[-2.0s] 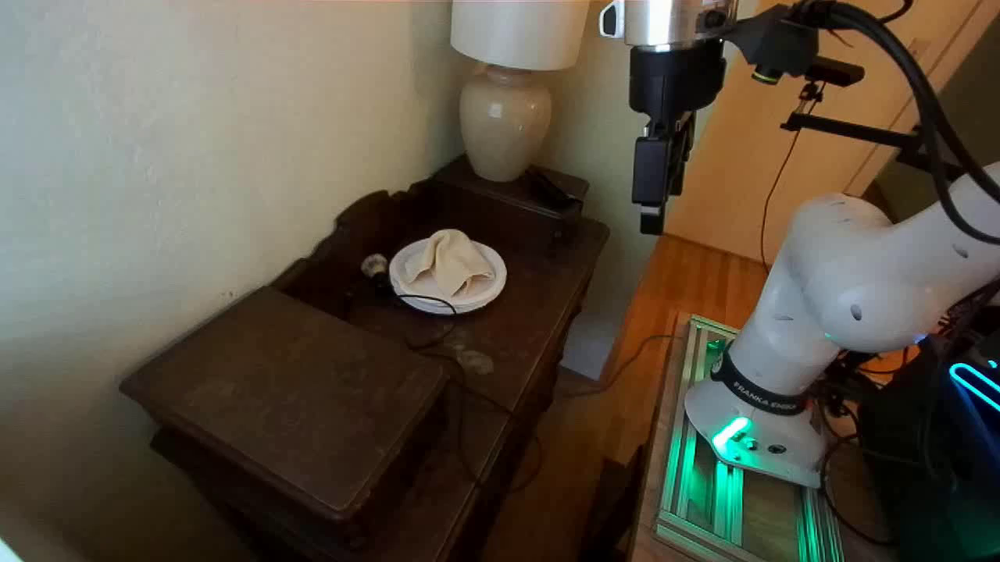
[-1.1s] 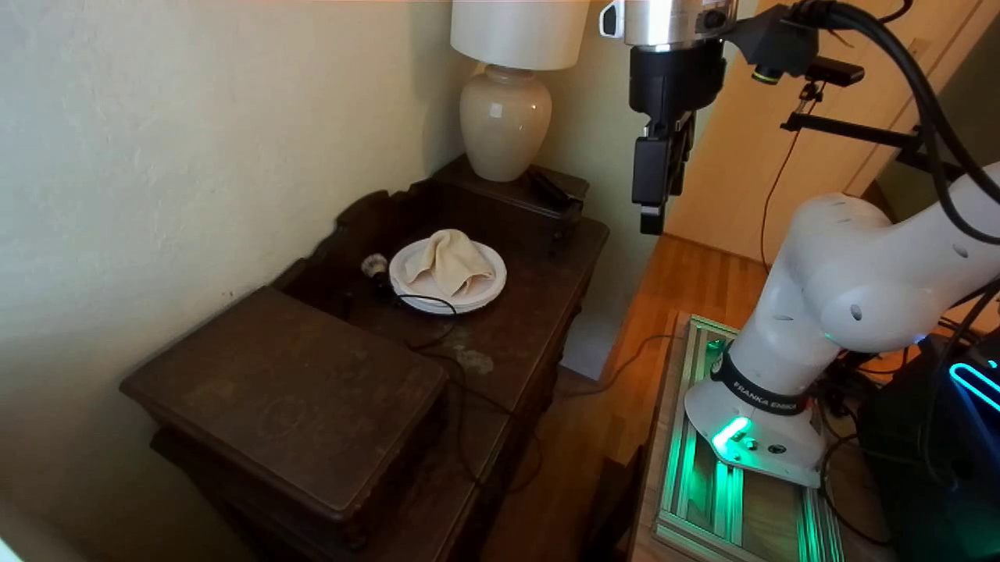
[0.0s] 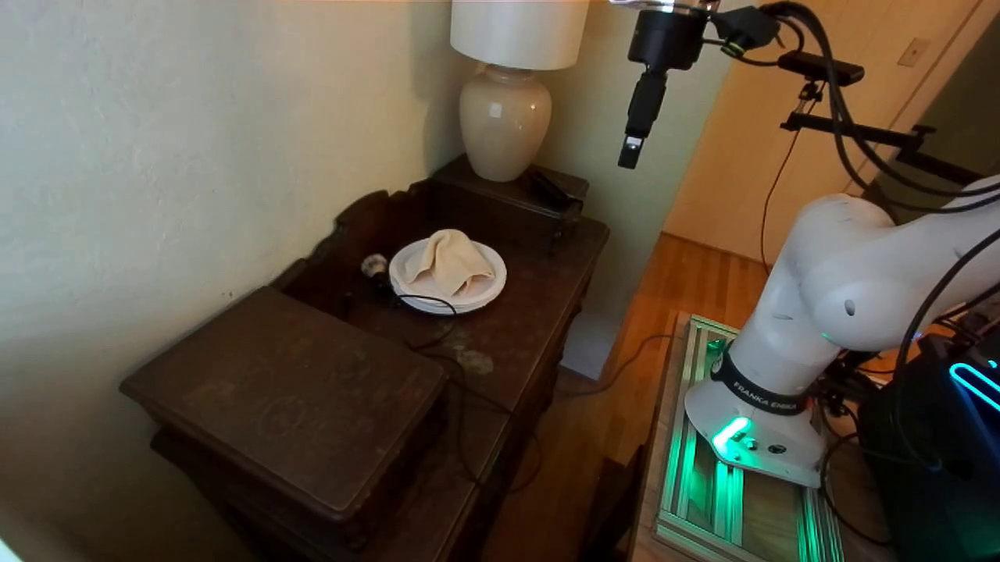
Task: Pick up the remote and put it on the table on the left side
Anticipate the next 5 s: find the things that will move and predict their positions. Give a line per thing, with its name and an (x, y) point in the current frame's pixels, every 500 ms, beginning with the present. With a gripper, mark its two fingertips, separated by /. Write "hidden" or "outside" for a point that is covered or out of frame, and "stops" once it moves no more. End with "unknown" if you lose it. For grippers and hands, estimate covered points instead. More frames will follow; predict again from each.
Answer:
gripper: (630, 153)/(625, 166) (616, 154)/(606, 163) (611, 154)/(601, 162) (597, 155)/(581, 153) (584, 159)/(569, 157) (581, 158)/(564, 156) (577, 162)/(560, 161) (569, 166)/(551, 164) (568, 174)/(549, 170) stops

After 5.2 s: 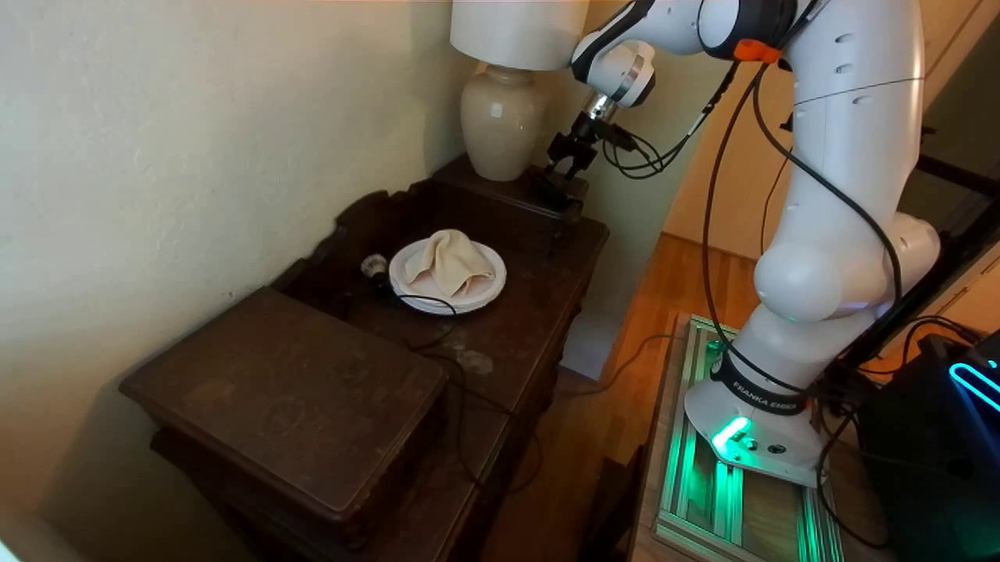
black remote control: (548, 189) (548, 189) (548, 189) (548, 189) (548, 189) (548, 189) (548, 189) (553, 189) (575, 190) stops
gripper: (568, 180)/(550, 174) (568, 181)/(550, 175) (570, 182)/(551, 176) (572, 186)/(554, 180) (575, 189)/(555, 183) (572, 190)/(556, 186) (569, 191)/(555, 188) (572, 191)/(558, 189) (591, 186)/(576, 192) (590, 191)/(579, 204) (588, 179)/(578, 196)

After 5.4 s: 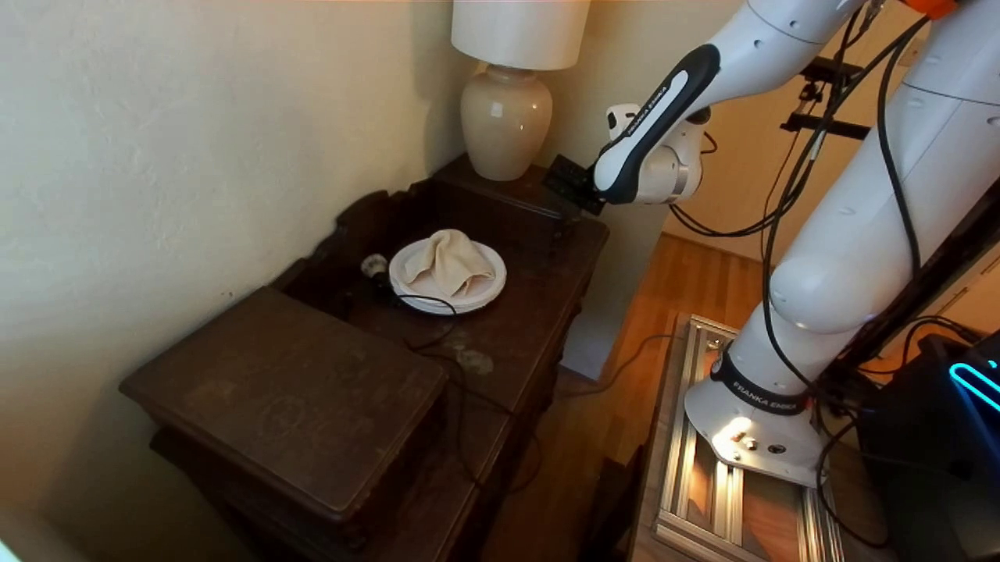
black remote control: (573, 184) (568, 155) (559, 162) (551, 177) (545, 188) (543, 194) (543, 201) (544, 207) (548, 225) (561, 269) (563, 282)
gripper: (589, 172)/(579, 190) (584, 139)/(575, 162) (572, 150)/(565, 173) (561, 157)/(556, 180) (552, 171)/(550, 194) (550, 172)/(548, 195) (550, 183)/(549, 206) (552, 181)/(550, 204) (550, 205)/(549, 228) (572, 265)/(570, 284) (571, 271)/(568, 289)

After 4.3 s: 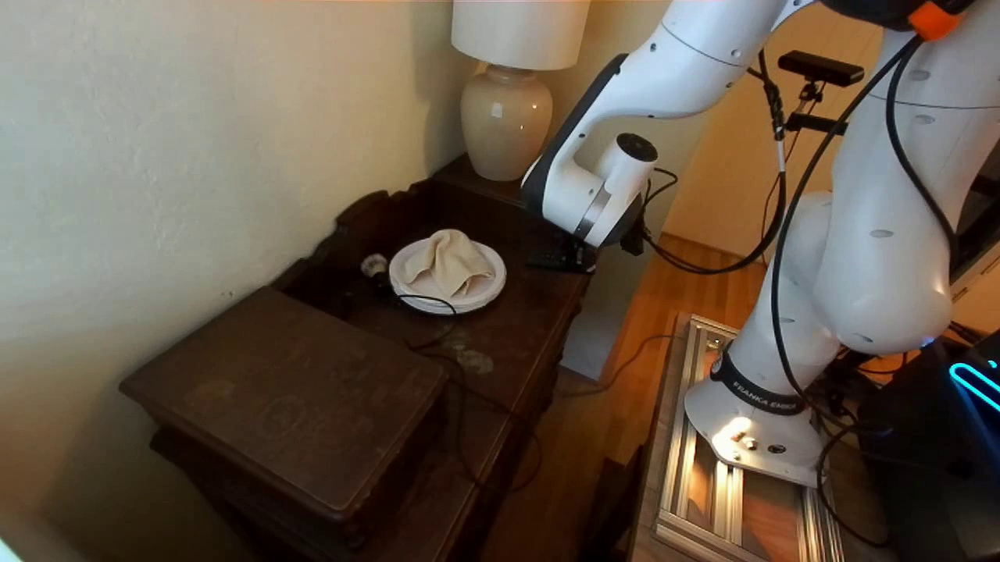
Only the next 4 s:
black remote control: (559, 262) (564, 281) (559, 279) (554, 276) (540, 273) stops
gripper: (564, 247)/(563, 267) (571, 271)/(568, 289) (570, 270)/(566, 288) (562, 265)/(556, 281) (548, 264)/(541, 277) (541, 252)/(527, 268) (565, 252)/(552, 277) (565, 243)/(553, 271) (561, 224)/(550, 250)

